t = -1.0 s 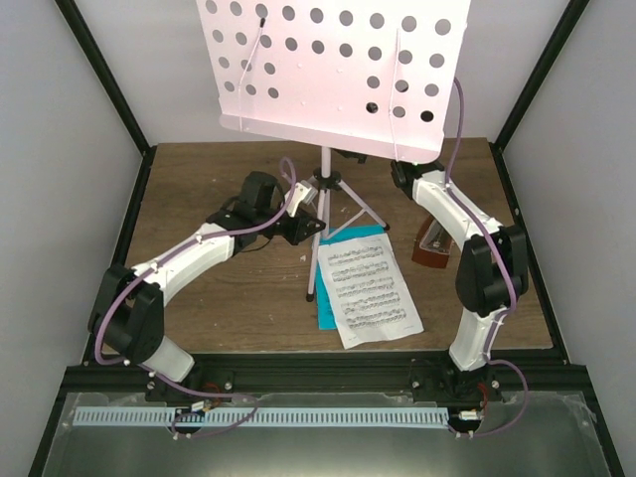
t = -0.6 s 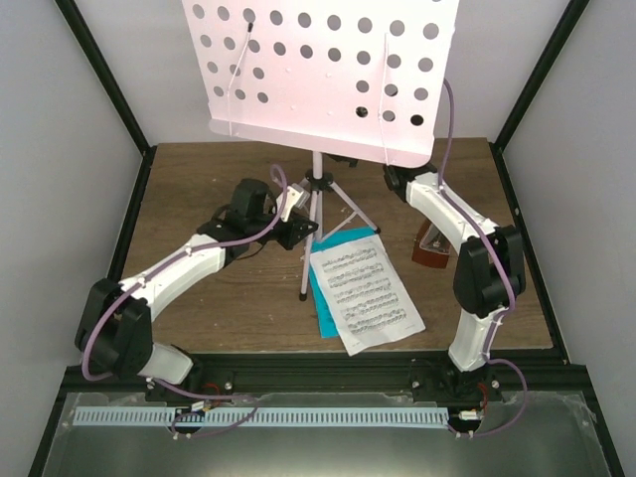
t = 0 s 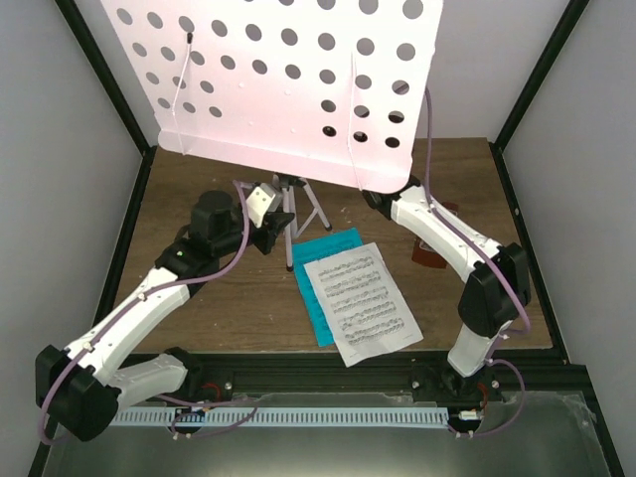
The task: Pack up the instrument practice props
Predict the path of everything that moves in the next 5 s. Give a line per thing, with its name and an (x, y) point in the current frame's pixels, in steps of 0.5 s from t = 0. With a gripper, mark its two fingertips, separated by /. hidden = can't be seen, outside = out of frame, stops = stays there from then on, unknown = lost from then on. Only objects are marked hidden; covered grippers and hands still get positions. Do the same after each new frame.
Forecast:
pink perforated music stand: (282, 111) (286, 120) (297, 132) (297, 136) (294, 137) (296, 137) (294, 138) (285, 153) (284, 167) (253, 169) (243, 183)
robot's left gripper: (289, 210)/(292, 213) (281, 218)/(284, 221) (262, 251)/(265, 254) (258, 236)/(274, 247) (266, 224)/(292, 241) (282, 216)/(303, 234) (289, 228)/(300, 238) (271, 253)/(283, 261) (270, 264)/(283, 269) (255, 261)/(269, 263) (249, 262)/(262, 261)
robot's right gripper: (268, 150)/(268, 138) (262, 158)/(263, 146) (264, 177)/(266, 168) (270, 178)/(273, 170) (270, 179)/(273, 171) (271, 179)/(275, 171) (273, 179)/(277, 172) (264, 191)/(268, 187) (274, 199)/(280, 195) (294, 203)/(309, 197) (315, 217)/(333, 207)

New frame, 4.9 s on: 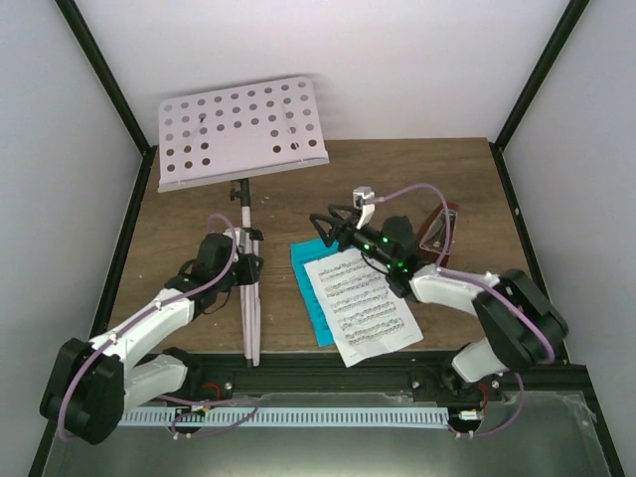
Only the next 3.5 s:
pink perforated music stand: (243, 181) (243, 195) (249, 207) (257, 208) (265, 215) (272, 217) stops
robot's left gripper: (249, 261)/(263, 261) (249, 266)/(262, 263) (253, 268)/(266, 264) (257, 266)/(271, 263) (257, 253)/(276, 249) (273, 253)/(299, 250) (200, 192)/(230, 182) (159, 238)/(190, 225)
robot's right gripper: (312, 216)/(329, 207) (356, 222)/(383, 205) (385, 234)/(417, 219) (388, 239)/(422, 227) (392, 241)/(426, 230) (395, 230)/(434, 222) (456, 181)/(496, 189) (485, 237)/(517, 256)

